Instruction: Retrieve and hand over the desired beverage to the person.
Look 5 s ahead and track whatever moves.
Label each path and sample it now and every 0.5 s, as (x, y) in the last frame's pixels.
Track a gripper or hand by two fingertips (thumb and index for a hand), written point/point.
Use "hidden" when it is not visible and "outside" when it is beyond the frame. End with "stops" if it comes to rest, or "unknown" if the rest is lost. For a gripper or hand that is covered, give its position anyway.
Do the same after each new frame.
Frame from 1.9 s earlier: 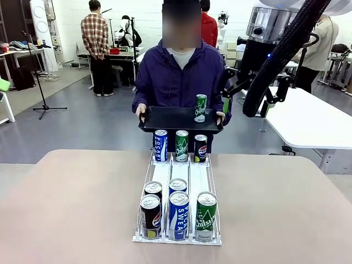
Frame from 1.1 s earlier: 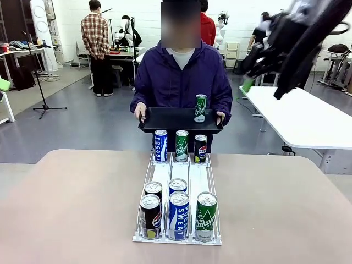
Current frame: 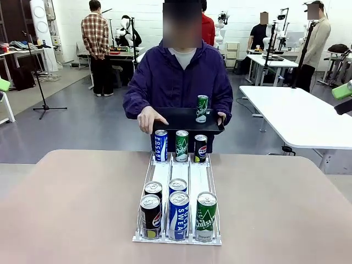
blue Pocari Sweat can: (161, 146) (161, 146) (160, 131) (160, 111) (160, 103) (161, 114) (161, 126) (161, 138) (162, 145) stops
hand on the left: (168, 124)/(151, 133) (168, 134)/(156, 139) (167, 118)/(153, 124) (167, 97)/(153, 102) (167, 89)/(153, 93) (166, 98)/(153, 103) (155, 105)/(147, 113) (145, 111)/(141, 123) (138, 115)/(137, 123) stops
robot's left gripper: (8, 89)/(3, 99) (8, 89)/(3, 99) (8, 89)/(3, 99) (8, 89)/(3, 99) (8, 89)/(3, 99) (8, 89)/(3, 99) (8, 89)/(3, 99) (8, 89)/(3, 99) (8, 89)/(3, 99) (28, 101)/(17, 104) (92, 131)/(62, 132)
robot's right gripper: (337, 112)/(334, 95) (344, 118)/(336, 101) stops

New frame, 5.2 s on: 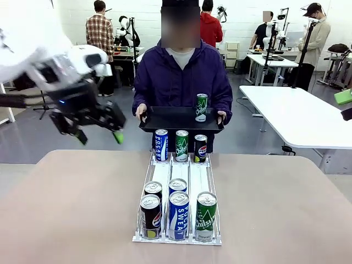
robot's left gripper: (117, 140)/(84, 142) (150, 156)/(119, 155) (151, 155)/(120, 154) (152, 156)/(120, 155) (175, 187)/(141, 186) (189, 192)/(156, 191) (196, 198)/(162, 196) (193, 200)/(161, 195) stops

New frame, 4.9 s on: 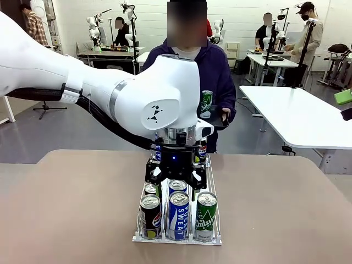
black serving tray: (187, 117) (187, 117) (186, 117) (186, 117) (187, 117) (187, 118) (187, 117) (187, 115) (187, 113) (186, 114) (185, 129)
green Chilsung can: (206, 104) (207, 104) (206, 104) (206, 104) (206, 105) (207, 105) (207, 104) (208, 102) (208, 99) (208, 100) (211, 113)
blue Pocari Sweat can: (178, 216) (178, 216) (178, 216) (178, 216) (178, 216) (178, 216) (178, 216) (178, 195) (178, 170) (178, 150) (178, 151)
blue Pocari Sweat can: (178, 201) (178, 201) (178, 201) (178, 201) (178, 201) (178, 201) (178, 201) (178, 206) (178, 211) (178, 216) (178, 216)
hand on the left: outside outside outside outside outside outside outside outside outside (139, 104)/(135, 112) (133, 118)/(128, 125)
hand on the right: (223, 108)/(223, 120) (223, 108)/(224, 120) (222, 108)/(223, 120) (222, 108)/(223, 120) (222, 109)/(223, 121) (223, 109)/(224, 121) (223, 108)/(224, 120) (225, 105)/(226, 118) (227, 102)/(228, 115) (230, 102)/(230, 116) (234, 115)/(235, 133)
robot's left gripper: (193, 199)/(160, 194) (195, 203)/(162, 198) (194, 204)/(161, 199) (193, 202)/(161, 197) (187, 204)/(166, 201) (185, 205)/(171, 203) (188, 206)/(169, 203) (186, 191)/(164, 187) (188, 153)/(163, 149) (190, 132)/(165, 129) (191, 136)/(166, 132)

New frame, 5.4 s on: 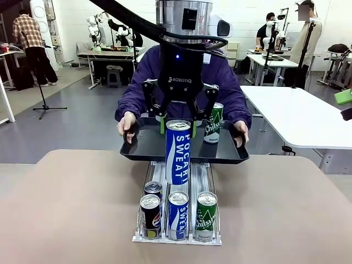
blue Pocari Sweat can: (178, 152) (178, 152) (178, 152) (173, 145) (162, 128) (150, 110) (141, 98) (141, 100) (144, 104) (148, 111) (152, 118)
robot's left gripper: (191, 136)/(166, 132) (191, 136)/(166, 132) (191, 136)/(166, 132) (191, 136)/(166, 132) (191, 136)/(166, 132) (171, 103)/(148, 100) (148, 82)/(129, 81) (150, 83)/(130, 82) (153, 92)/(135, 90) (157, 102)/(141, 99) (161, 107)/(146, 105)

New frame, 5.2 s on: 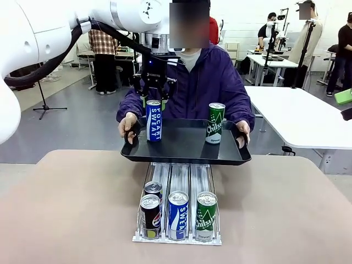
black serving tray: (186, 141) (185, 143) (185, 141) (188, 123) (194, 108) (217, 105) (246, 102) (265, 101) (282, 104) (301, 115) (310, 121)
green Chilsung can: (215, 123) (214, 125) (213, 123) (213, 107) (216, 93) (233, 90) (255, 86) (266, 87) (274, 91) (290, 100) (297, 106)
blue Pocari Sweat can: (154, 121) (154, 123) (153, 122) (157, 105) (166, 92) (193, 92) (233, 93) (261, 94) (284, 98) (306, 109) (315, 117)
hand on the left: (127, 129)/(122, 136) (128, 131)/(123, 139) (127, 130)/(122, 137) (133, 113)/(130, 121) (143, 99)/(143, 109) (174, 100)/(180, 112) (223, 102)/(229, 112) (260, 105)/(265, 113) (290, 111)/(291, 116) (316, 122)/(314, 128) (326, 131)/(325, 136)
hand on the right: (239, 125)/(241, 147) (238, 126)/(240, 148) (237, 124)/(239, 146) (234, 109)/(237, 127) (233, 96)/(237, 110) (239, 91)/(248, 103) (253, 87)/(263, 94) (253, 86)/(257, 91) (268, 90)/(264, 95) (282, 100)/(279, 105) (291, 106)/(286, 110)
robot's left gripper: (162, 110)/(147, 108) (164, 108)/(144, 104) (165, 106)/(141, 101) (155, 89)/(131, 84) (111, 92)/(86, 86) (101, 106)/(76, 99) (101, 106)/(76, 99) (99, 104)/(75, 98) (30, 54)/(32, 61) (14, 76)/(13, 87) (27, 82)/(23, 94)

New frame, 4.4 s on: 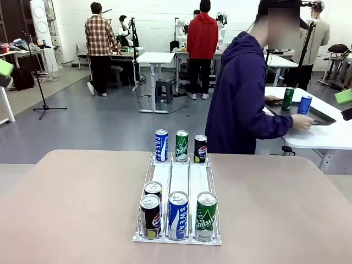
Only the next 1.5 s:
black serving tray: (299, 113) (310, 120) stops
green Chilsung can: (288, 98) (297, 106) stops
blue Pocari Sweat can: (304, 107) (315, 117) stops
hand on the left: (313, 120)/(311, 126) (326, 130)/(325, 136) stops
hand on the right: (281, 99)/(277, 103) (290, 106)/(286, 110) stops
robot's left gripper: (9, 71)/(10, 82) (27, 83)/(23, 94) stops

